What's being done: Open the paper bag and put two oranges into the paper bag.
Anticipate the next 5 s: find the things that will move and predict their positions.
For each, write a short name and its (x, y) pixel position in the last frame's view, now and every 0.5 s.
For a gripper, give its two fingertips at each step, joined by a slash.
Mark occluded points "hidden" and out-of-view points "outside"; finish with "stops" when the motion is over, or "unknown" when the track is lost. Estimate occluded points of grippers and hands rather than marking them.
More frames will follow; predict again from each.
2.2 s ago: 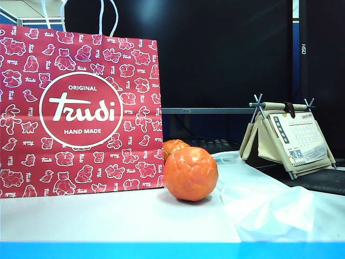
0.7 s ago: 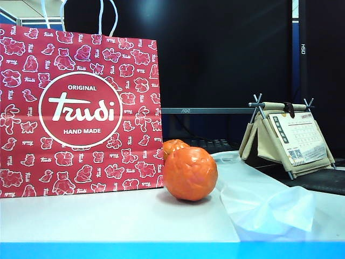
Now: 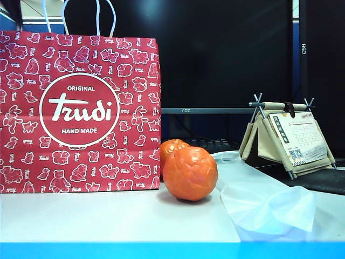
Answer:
red patterned paper bag: (78, 112) (78, 112) (78, 112) (75, 106) (63, 99) (39, 88) (37, 83) (44, 87) (48, 89) stops
left gripper: (21, 26)/(0, 11) (38, 22)/(4, 23) (37, 43)/(10, 34) (29, 42)/(18, 41) (20, 38)/(16, 38) outside outside outside outside outside outside
right gripper: outside outside outside outside outside outside outside (231, 42)/(257, 82) (194, 109)/(233, 130) (182, 132)/(221, 150) (173, 157)/(212, 172)

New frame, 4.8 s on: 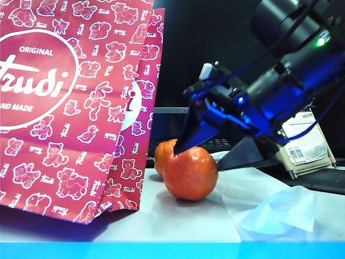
red patterned paper bag: (47, 89) (47, 89) (47, 89) (47, 89) (60, 89) (83, 89) (115, 91) (149, 101) (140, 105) (144, 90) (167, 34)
wrinkled orange: (191, 174) (190, 174) (190, 174) (186, 170) (187, 110) (191, 43) hidden hidden hidden hidden hidden
right gripper: (175, 153)/(216, 168) (166, 167)/(203, 179) (158, 169)/(193, 182) (155, 165)/(186, 177) (158, 103)/(190, 117) (166, 33)/(199, 49) outside outside outside outside outside

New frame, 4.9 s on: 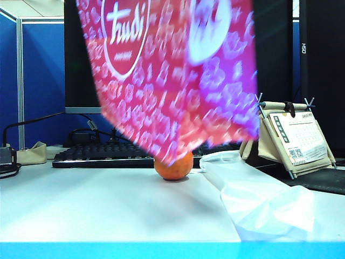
red patterned paper bag: (164, 38) (182, 18) (195, 9) (70, 44) (75, 57) (74, 62) (100, 62) (127, 59) (123, 57) (71, 25) (114, 39)

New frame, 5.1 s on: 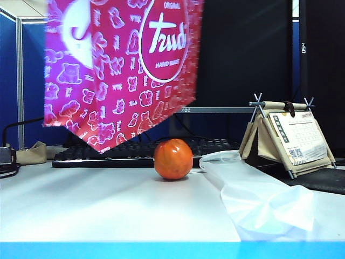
red patterned paper bag: (119, 40) (81, 24) (81, 66) (16, 70) (28, 103) (31, 107) (33, 109) stops
glossy orange: (174, 159) (173, 159) (168, 158) (121, 156) (103, 154) (126, 155) (140, 155) (140, 154) (132, 150) (119, 155) (115, 154)
right gripper: outside outside (192, 65)/(220, 81) (177, 84)/(203, 102) (135, 100)/(156, 128) (124, 107)/(146, 132) (116, 112)/(139, 134) (123, 123)/(148, 143) (137, 157)/(167, 174) (135, 159)/(166, 175) (118, 120)/(148, 132)

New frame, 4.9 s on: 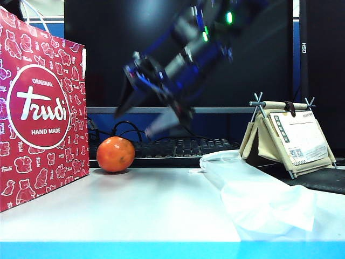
red patterned paper bag: (33, 109) (33, 109) (33, 109) (33, 109) (33, 109) (33, 109) (32, 109) (31, 109) (37, 108) (51, 107) (50, 107)
glossy orange: (115, 154) (114, 155) (113, 155) (115, 155) (115, 155) (108, 155) (105, 156) (104, 155) (117, 103) (128, 7) (113, 1)
left gripper: (23, 39)/(19, 39) (23, 39)/(19, 39) (23, 39)/(19, 39) (21, 41)/(18, 41) (19, 42)/(16, 42) (19, 42)/(16, 42) (19, 42)/(16, 42) (19, 42)/(16, 42) (32, 41)/(29, 41) (53, 39)/(50, 39) (49, 40)/(46, 40)
right gripper: (115, 117)/(146, 134) (129, 135)/(155, 122) (105, 131)/(135, 125) (98, 130)/(130, 127) (92, 137)/(123, 136) (91, 144)/(122, 142) (90, 151)/(121, 148) (92, 151)/(118, 148) (105, 94)/(129, 96) (114, 0)/(142, 3) (99, 0)/(127, 1)

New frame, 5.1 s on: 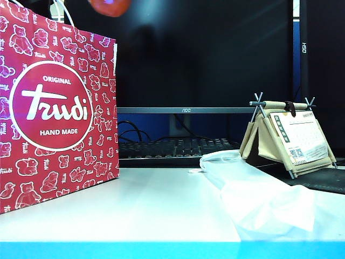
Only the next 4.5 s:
red patterned paper bag: (50, 107) (49, 106) (48, 106) (47, 105) (43, 105) (41, 106) (47, 105) (51, 108) (54, 119) (62, 153)
glossy orange: (109, 0) (92, 12) (83, 12) (79, 13) hidden hidden hidden hidden hidden hidden
left gripper: (49, 40)/(45, 40) (52, 38)/(49, 38) (53, 37)/(50, 37) (53, 37)/(50, 37) (54, 37)/(51, 37) (59, 39)/(52, 38) (70, 43)/(43, 41) (66, 36)/(16, 32) (45, 40)/(5, 33) (27, 45)/(0, 34)
right gripper: (96, 0)/(124, 0) (76, 0)/(108, 13) (67, 3)/(101, 18) (63, 7)/(98, 23) (58, 11)/(95, 27) outside outside outside outside outside

